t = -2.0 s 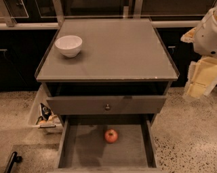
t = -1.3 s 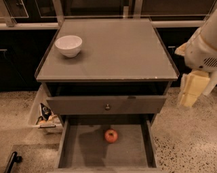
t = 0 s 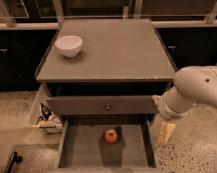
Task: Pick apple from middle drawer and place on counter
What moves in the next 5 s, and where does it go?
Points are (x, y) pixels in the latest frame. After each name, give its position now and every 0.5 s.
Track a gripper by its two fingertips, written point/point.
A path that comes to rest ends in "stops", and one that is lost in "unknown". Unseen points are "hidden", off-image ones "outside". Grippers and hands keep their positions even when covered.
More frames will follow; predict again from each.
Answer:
robot gripper with yellow fingers: (152, 97)/(161, 144) (151, 100)/(158, 146) (145, 109)/(148, 154) (138, 115)/(141, 157) (134, 117)/(136, 157) (133, 119)/(134, 159) (130, 121)/(131, 159) (126, 119)/(124, 157) (122, 119)/(119, 155) (119, 119)/(116, 154) (116, 120)/(113, 153)

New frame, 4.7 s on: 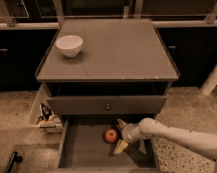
red apple: (111, 136) (111, 136) (111, 136) (111, 136) (111, 135) (115, 133) (119, 131) (127, 123) (132, 115) (135, 104) (138, 86)
robot gripper with yellow fingers: (118, 119)/(115, 154) (115, 120)/(112, 153) (113, 122)/(110, 150) (111, 125)/(109, 147) (110, 127)/(108, 144) (114, 125)/(113, 142) (118, 123)/(117, 140) (125, 114)/(124, 133) (129, 104)/(129, 125) (132, 93)/(132, 114) (134, 74)/(135, 98)

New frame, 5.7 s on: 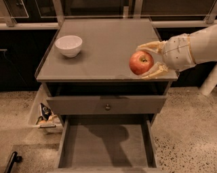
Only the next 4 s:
red apple: (141, 63) (138, 59) (129, 49) (128, 51) (128, 53) (129, 54) (129, 55) (129, 56) (129, 58)
robot gripper with yellow fingers: (137, 49)/(140, 77) (133, 46)/(136, 73) (125, 36)/(126, 61) (125, 39)/(126, 61) (125, 43)/(125, 62) (127, 44)/(126, 63) (126, 45)/(126, 63) (129, 41)/(130, 68) (131, 36)/(133, 73)

